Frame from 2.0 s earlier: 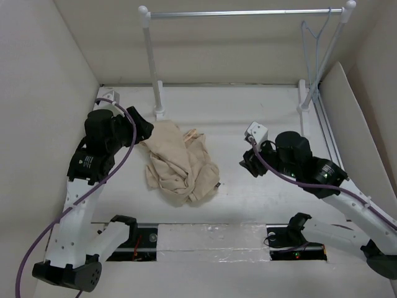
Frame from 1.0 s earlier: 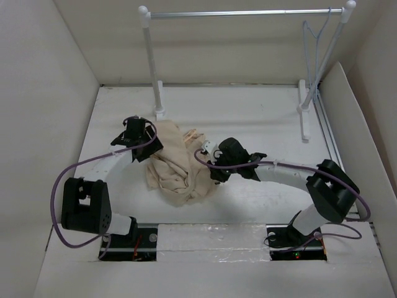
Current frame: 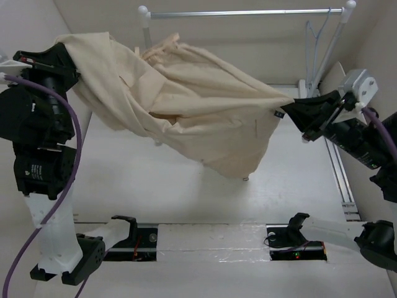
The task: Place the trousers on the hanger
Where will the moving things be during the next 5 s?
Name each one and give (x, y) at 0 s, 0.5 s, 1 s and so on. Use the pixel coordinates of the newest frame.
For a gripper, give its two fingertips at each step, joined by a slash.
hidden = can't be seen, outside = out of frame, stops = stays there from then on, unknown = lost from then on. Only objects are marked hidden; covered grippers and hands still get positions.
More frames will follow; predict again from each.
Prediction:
beige trousers: (180, 102) (203, 172) (205, 173) (204, 169) (208, 148) (211, 170) (217, 176) (217, 176) (217, 176) (218, 175) (230, 148)
robot's left gripper: (65, 43)/(67, 41) (148, 148)/(150, 146) (127, 155)/(144, 141) (121, 165)/(128, 153) (102, 110)/(103, 109) (109, 144)/(109, 142) (111, 152)/(111, 151) (120, 151)/(121, 150) (120, 149)/(121, 148) (118, 138)/(119, 137) (95, 116)/(96, 115)
robot's right gripper: (278, 96)/(278, 96) (260, 188)/(271, 180) (220, 144)/(226, 137) (202, 144)/(204, 142) (231, 95)/(231, 95) (279, 156)/(279, 156) (273, 153)/(292, 149) (258, 156)/(276, 151) (260, 157)/(276, 157) (272, 151)/(272, 151) (327, 115)/(327, 115)

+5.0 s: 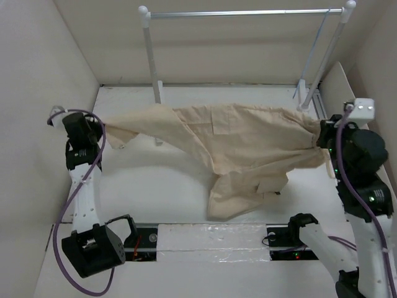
beige trousers: (231, 146) (217, 174) (214, 174) (214, 174) (215, 165) (216, 155) (212, 171) (212, 172) (212, 172) (211, 168) (216, 154)
robot's left gripper: (97, 123)/(98, 122) (107, 157)/(114, 147) (130, 123)/(142, 115) (124, 133)/(135, 128) (130, 131)/(131, 130) (71, 78)/(72, 76) (100, 165)/(100, 164) (89, 142)/(97, 127) (118, 147)/(129, 138) (113, 132)/(114, 131) (100, 105)/(108, 95)
robot's right gripper: (323, 118)/(323, 118) (305, 147)/(305, 147) (281, 145)/(281, 145) (272, 150)/(272, 150) (268, 148)/(268, 148) (290, 121)/(290, 121) (290, 139)/(290, 139) (291, 142)/(291, 142) (288, 144)/(288, 144) (299, 139)/(299, 139) (305, 114)/(314, 117)

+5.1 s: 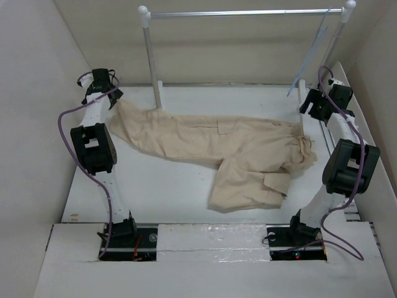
beige trousers: (218, 150) (218, 150) (218, 150) (216, 141) (213, 131) (211, 132) (211, 132) (211, 133) (211, 133) (211, 133) (205, 136)
robot's left gripper: (103, 114)/(116, 99) (197, 167)/(206, 166) (204, 207)/(224, 211) (231, 167)/(232, 167) (224, 103)/(237, 99) (195, 139)/(205, 136) (183, 154)/(192, 150) (207, 149)/(217, 147) (225, 167)/(235, 166) (230, 163)/(232, 162) (182, 167)/(184, 167)
robot's right gripper: (301, 109)/(317, 114) (273, 138)/(273, 138) (261, 179)/(270, 175) (262, 185)/(277, 181) (263, 169)/(265, 168) (226, 153)/(238, 143) (228, 144)/(229, 143) (269, 130)/(271, 130) (258, 133)/(273, 129) (261, 147)/(276, 143) (270, 163)/(285, 160)

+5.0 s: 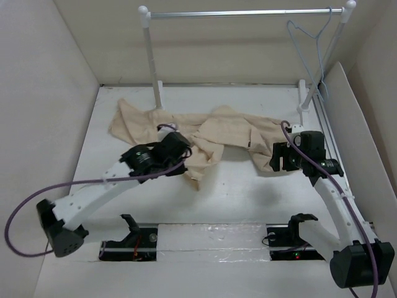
beige trousers: (205, 137) (199, 146) (191, 155) (190, 156) (190, 156) (186, 157) (182, 157) (184, 158) (190, 161) stops
robot's left gripper: (182, 167)/(183, 167) (95, 138)/(97, 134) (78, 159)/(90, 141) (99, 162)/(108, 146) (109, 138)/(116, 128) (99, 144)/(100, 143) (88, 147)/(99, 130) (158, 120)/(173, 111) (165, 132)/(181, 125) (119, 136)/(126, 129) (88, 181)/(93, 165)
robot's right gripper: (270, 163)/(285, 160) (269, 171)/(284, 169) (271, 172)/(284, 170) (269, 172)/(276, 170) (267, 173)/(280, 169) (271, 171)/(288, 171) (279, 168)/(298, 172) (287, 165)/(295, 169) (303, 175)/(306, 176) (277, 162)/(297, 165) (259, 174)/(276, 169)

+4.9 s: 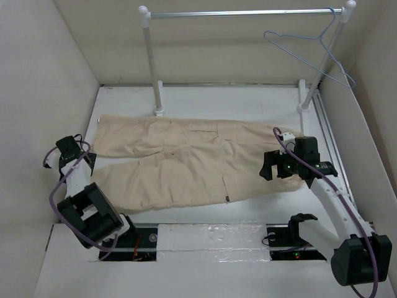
robot's left gripper: (87, 180)/(91, 164) (87, 177)/(91, 167) (83, 163)/(84, 161) (71, 151)/(71, 149) (84, 146)/(85, 145) (87, 144)/(95, 134) (103, 193)/(106, 182) (100, 182)/(101, 172) (91, 172)/(91, 170) (100, 161)/(101, 159) (103, 154)/(103, 152)
robot's right gripper: (260, 173)/(277, 169) (258, 174)/(275, 168) (257, 172)/(274, 165) (251, 177)/(267, 168) (256, 167)/(273, 159) (262, 162)/(269, 159) (259, 167)/(269, 162) (260, 169)/(270, 164) (270, 177)/(287, 176) (293, 178)/(308, 184) (299, 181)/(310, 188)

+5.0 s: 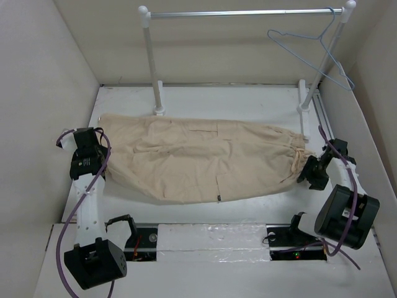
beige trousers: (195, 158) (195, 158) (195, 152) (195, 142) (195, 142) (199, 143) (203, 139) (203, 138) (202, 138) stops
robot's left gripper: (102, 154)/(103, 153) (101, 155)/(102, 154) (85, 143)/(86, 142) (60, 118)/(61, 116) (73, 135)/(74, 133) (85, 118)/(86, 117) (96, 109)/(99, 106) (86, 129)/(97, 117) (91, 155)/(100, 139) (94, 152)/(103, 136) (93, 146)/(95, 142)
robot's right gripper: (299, 182)/(309, 187) (288, 179)/(300, 185) (296, 179)/(296, 179) (311, 150)/(311, 150) (308, 156)/(308, 156) (302, 139)/(302, 139) (293, 121)/(296, 122) (276, 133)/(296, 133) (267, 163)/(283, 163) (277, 160)/(292, 166) (286, 146)/(290, 150)

